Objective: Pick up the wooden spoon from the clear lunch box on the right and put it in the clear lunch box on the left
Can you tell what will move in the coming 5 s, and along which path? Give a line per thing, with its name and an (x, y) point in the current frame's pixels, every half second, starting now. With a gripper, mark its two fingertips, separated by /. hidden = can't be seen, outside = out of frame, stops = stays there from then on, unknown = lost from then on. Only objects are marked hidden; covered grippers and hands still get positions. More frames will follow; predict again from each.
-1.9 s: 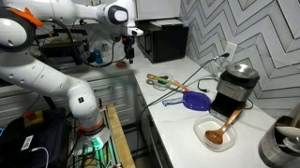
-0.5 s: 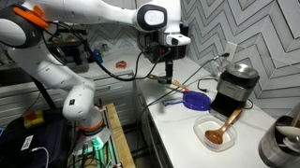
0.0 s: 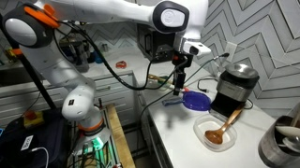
gripper: (176, 95)/(174, 86) (184, 94)/(179, 82) (194, 119)/(187, 102) (200, 106)/(191, 90) (214, 111)/(201, 97) (208, 108)/(197, 93) (224, 108)/(212, 92) (233, 115)/(223, 98) (232, 121)/(218, 105) (233, 128)/(217, 114) (227, 134)/(217, 123)

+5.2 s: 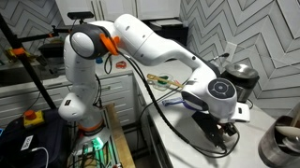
dark brown wooden spoon: (224, 126) (225, 126) (225, 127) (231, 123) (229, 104) (224, 79) (219, 54) (199, 48) (180, 42) (174, 42) (167, 49)
gripper: (226, 132)/(216, 122) (229, 129)/(218, 120) (227, 129)/(223, 125) (231, 128)/(228, 124) (236, 116)/(233, 111) (223, 74)/(220, 70) (214, 61)/(211, 57) (205, 56)/(201, 53) (177, 48)/(173, 46) (176, 48)/(172, 46) (164, 54)/(161, 53)

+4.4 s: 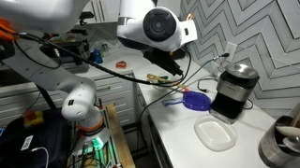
dark brown wooden spoon: (175, 41) (168, 48) (162, 55) (161, 59) (161, 58) (162, 60) (165, 63) (167, 67) (169, 74) stops
gripper: (176, 48)/(172, 46) (167, 52)/(164, 51) (159, 56)/(156, 56) (160, 59)/(157, 59) (161, 57)/(158, 58) (162, 58)/(160, 59) (165, 61)/(162, 62) (167, 64)/(165, 64) (168, 70)/(166, 70) (169, 71)/(166, 70) (173, 69)/(164, 69)

